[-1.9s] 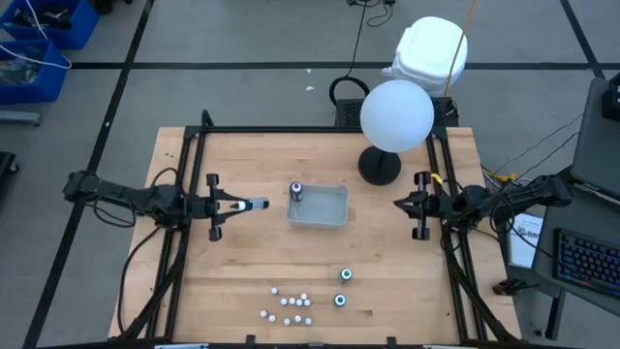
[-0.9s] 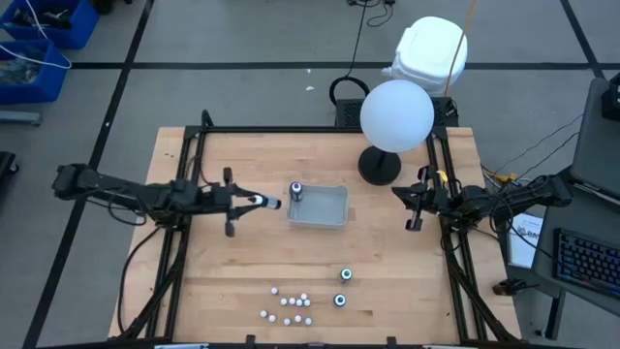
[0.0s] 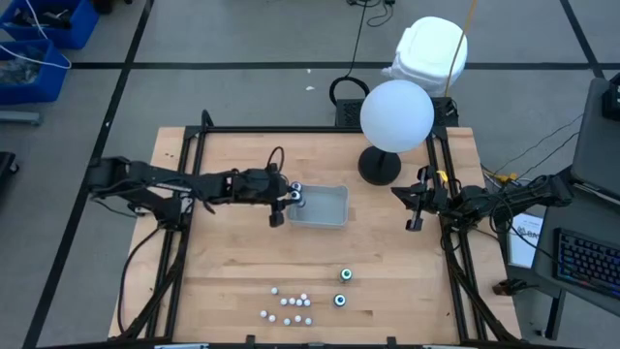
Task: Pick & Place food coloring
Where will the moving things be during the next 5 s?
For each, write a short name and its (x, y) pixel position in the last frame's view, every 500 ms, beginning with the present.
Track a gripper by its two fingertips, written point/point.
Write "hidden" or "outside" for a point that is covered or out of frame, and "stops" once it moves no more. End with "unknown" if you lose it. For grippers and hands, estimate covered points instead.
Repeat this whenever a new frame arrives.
robot's left gripper: (299, 192)/(300, 200) (299, 195)/(300, 202) (300, 201)/(300, 208) (300, 201)/(301, 208) (299, 202)/(300, 209) (297, 202)/(299, 209) (294, 200)/(295, 207) (293, 198)/(295, 210) (298, 195)/(300, 209) (285, 194)/(285, 206) (259, 204)/(259, 204)

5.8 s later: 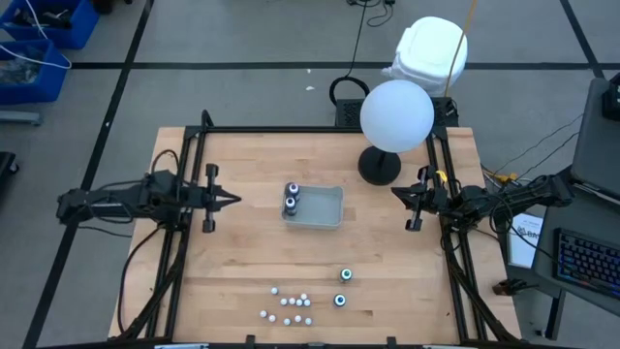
robot's right gripper: (390, 190)/(390, 190) (390, 190)/(390, 190) (391, 190)/(391, 190) (391, 190)/(391, 190) (391, 189)/(391, 189) (390, 190)/(390, 190) (388, 190)/(388, 190) (367, 208)/(367, 208) (342, 238)/(341, 234) (349, 263)/(345, 251) (346, 278)/(341, 266)

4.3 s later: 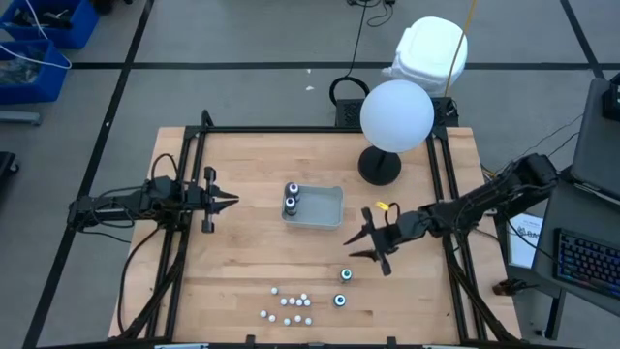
green food coloring bottle: (345, 276) (345, 276) (345, 276) (345, 277) (346, 269) (358, 246) (368, 230) (375, 220) (376, 218) (376, 217) (347, 208)
robot's right gripper: (347, 255)/(344, 245) (349, 276)/(344, 264) (345, 282)/(340, 271) (344, 282)/(339, 272) (344, 275)/(341, 268) (359, 251)/(357, 243) (378, 226)/(377, 218) (383, 220)/(383, 212) (383, 219)/(382, 212) (381, 219)/(381, 211) (339, 214)/(339, 206)

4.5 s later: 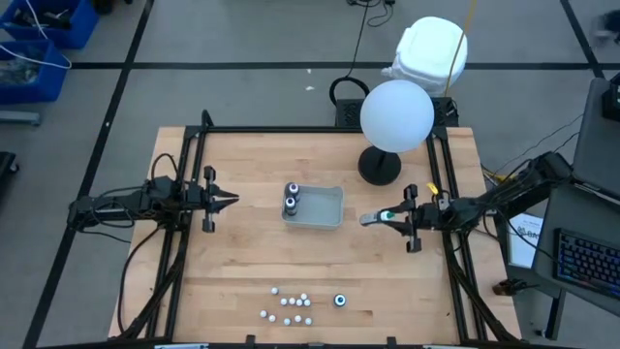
green food coloring bottle: (376, 217) (347, 208) (319, 199) (311, 195) (309, 193) stops
robot's right gripper: (381, 219)/(381, 211) (339, 214)/(339, 206) (313, 197)/(314, 190) (305, 193)/(306, 187) (305, 191)/(307, 185) (303, 192)/(305, 186) (302, 191)/(304, 186) (301, 194)/(305, 183) (299, 199)/(301, 188) (301, 190)/(304, 179) (282, 211)/(282, 210)

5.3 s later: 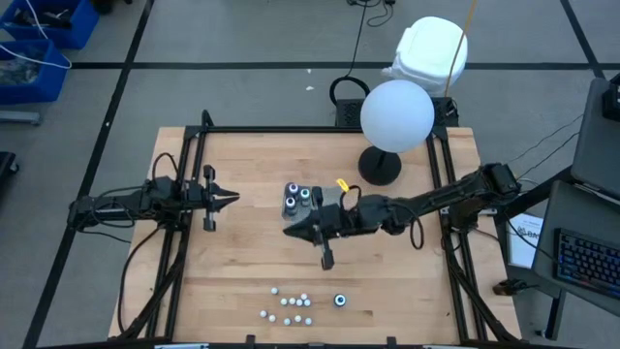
robot's right gripper: (284, 229)/(284, 229) (294, 222)/(294, 222) (352, 203)/(352, 203) (377, 203)/(377, 203) (384, 207)/(384, 207) (385, 213)/(385, 213) (384, 213)/(384, 213) (384, 213)/(384, 213) (382, 214)/(382, 214) (377, 226)/(377, 226) (353, 277)/(353, 277)

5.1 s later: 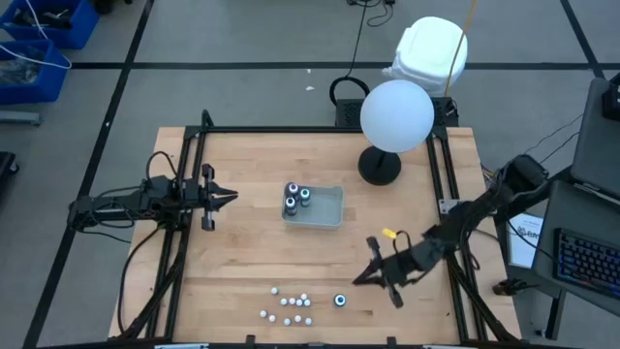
blue food coloring bottle: (339, 301) (339, 301) (339, 301) (339, 301) (339, 301) (339, 300) (338, 300) (342, 296) (353, 286) (370, 271) (382, 254)
robot's right gripper: (353, 285)/(352, 284) (346, 299)/(341, 283) (336, 317)/(329, 300) (337, 315)/(330, 297) (339, 310)/(332, 291) (338, 307)/(332, 291) (338, 307)/(332, 294) (336, 304)/(333, 297) (348, 295)/(344, 286) (376, 274)/(371, 265) (400, 242)/(396, 233)

